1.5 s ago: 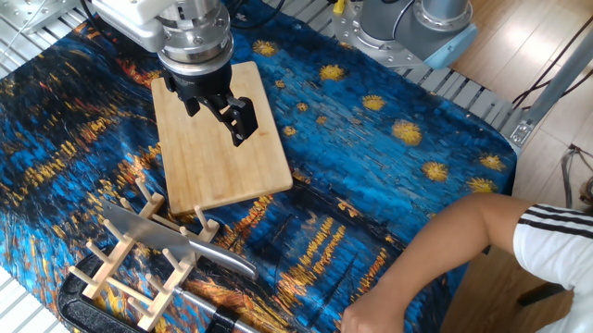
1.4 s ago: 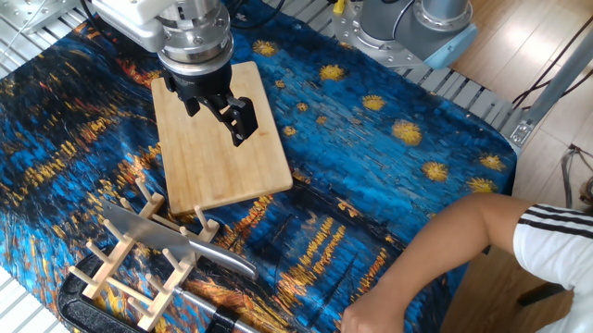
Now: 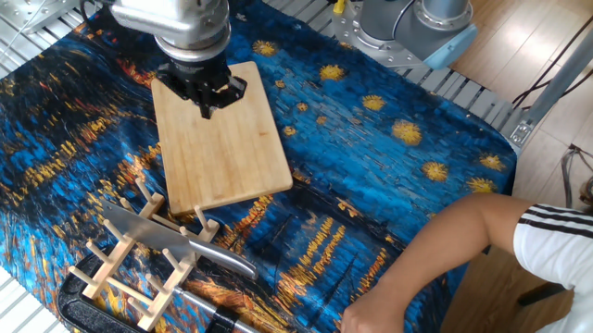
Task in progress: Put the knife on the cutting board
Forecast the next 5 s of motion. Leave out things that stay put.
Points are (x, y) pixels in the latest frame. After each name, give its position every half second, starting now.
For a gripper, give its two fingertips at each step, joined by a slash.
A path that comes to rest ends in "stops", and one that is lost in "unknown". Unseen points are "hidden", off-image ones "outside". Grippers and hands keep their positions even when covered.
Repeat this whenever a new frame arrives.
gripper: (207, 111)/(207, 111) (206, 118)/(194, 119) (212, 126)/(188, 135) (219, 126)/(196, 139) (227, 111)/(187, 142) (232, 108)/(192, 139) (236, 109)/(194, 140) (235, 114)/(196, 145) (234, 129)/(193, 161) (232, 131)/(189, 162) (213, 145)/(170, 178)

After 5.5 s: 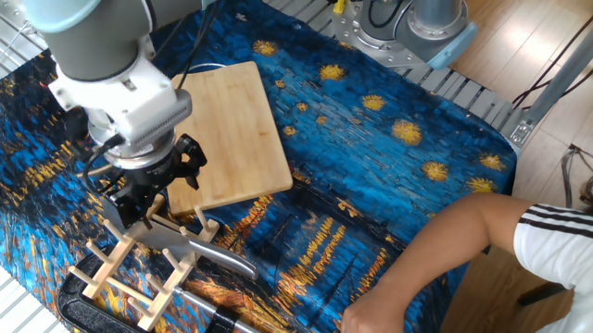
gripper: (193, 185)/(150, 221) (186, 188)/(148, 218) (183, 201)/(144, 235) (179, 209)/(144, 239) (181, 212)/(150, 239) (181, 215)/(152, 243) (172, 215)/(152, 241) (167, 220)/(154, 238) (157, 232)/(157, 232) (152, 239)/(152, 239) (149, 228)/(149, 228)

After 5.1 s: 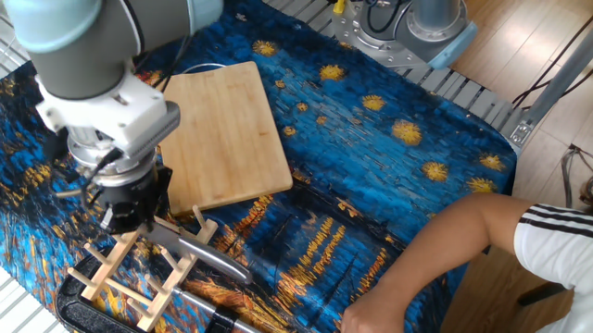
steel cleaver knife: (171, 239) (173, 229) (175, 223) (163, 222) (140, 227) (142, 230) (158, 204) (168, 194) (159, 160) (157, 122) (161, 105)
gripper: (149, 226)/(149, 226) (153, 207)/(152, 208) (155, 191)/(154, 191) (160, 178)/(159, 178) (142, 187)/(141, 187) (157, 192)/(157, 192) (175, 168)/(174, 168) (183, 161)/(183, 161) (171, 126)/(170, 126) (170, 92)/(169, 92) (174, 83)/(174, 83)

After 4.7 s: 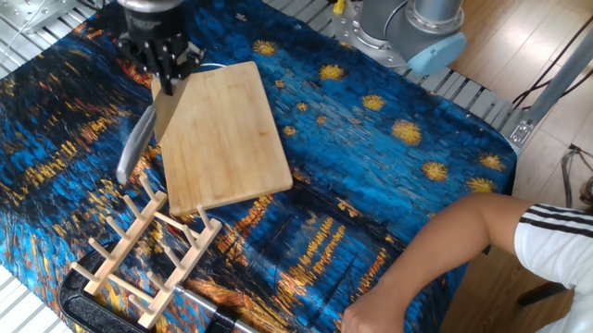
steel cleaver knife: (158, 110) (163, 101) (164, 95) (166, 89) (165, 90) (162, 98) (159, 112) (158, 122) (160, 126) stops
gripper: (170, 90)/(170, 90) (175, 82)/(175, 81) (175, 77)/(174, 76) (173, 72)/(173, 72) (176, 64)/(175, 64) (173, 78)/(173, 77) (169, 97)/(169, 96) (168, 107)/(167, 107) (166, 110)/(165, 109) (179, 112)/(159, 108) (181, 111)/(160, 108)

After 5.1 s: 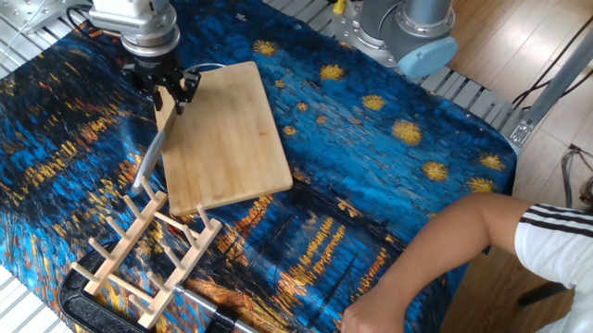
steel cleaver knife: (163, 130) (160, 130) (160, 118) (163, 111) (167, 112) (170, 113) (181, 113) (190, 113) (197, 112) stops
gripper: (179, 111)/(160, 108) (168, 107)/(168, 107) (169, 99)/(168, 99) (178, 94)/(165, 92) (187, 96)/(160, 91) (196, 94)/(154, 89) (198, 93)/(155, 89) (201, 97)/(157, 94) (203, 104)/(160, 100) (207, 105)/(166, 98) (201, 103)/(176, 96)

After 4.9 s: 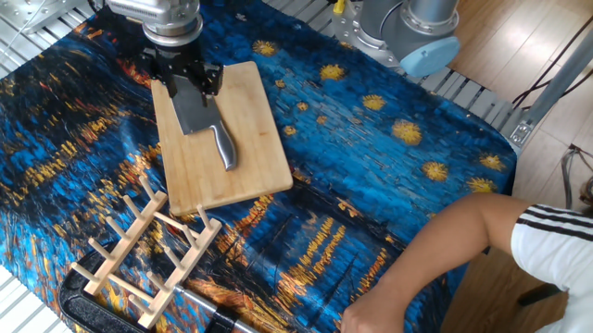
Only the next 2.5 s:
gripper: (203, 103)/(177, 96) (198, 111)/(170, 102) (209, 95)/(180, 86) (237, 88)/(209, 76) (238, 99)/(220, 86) (239, 95)/(224, 82)

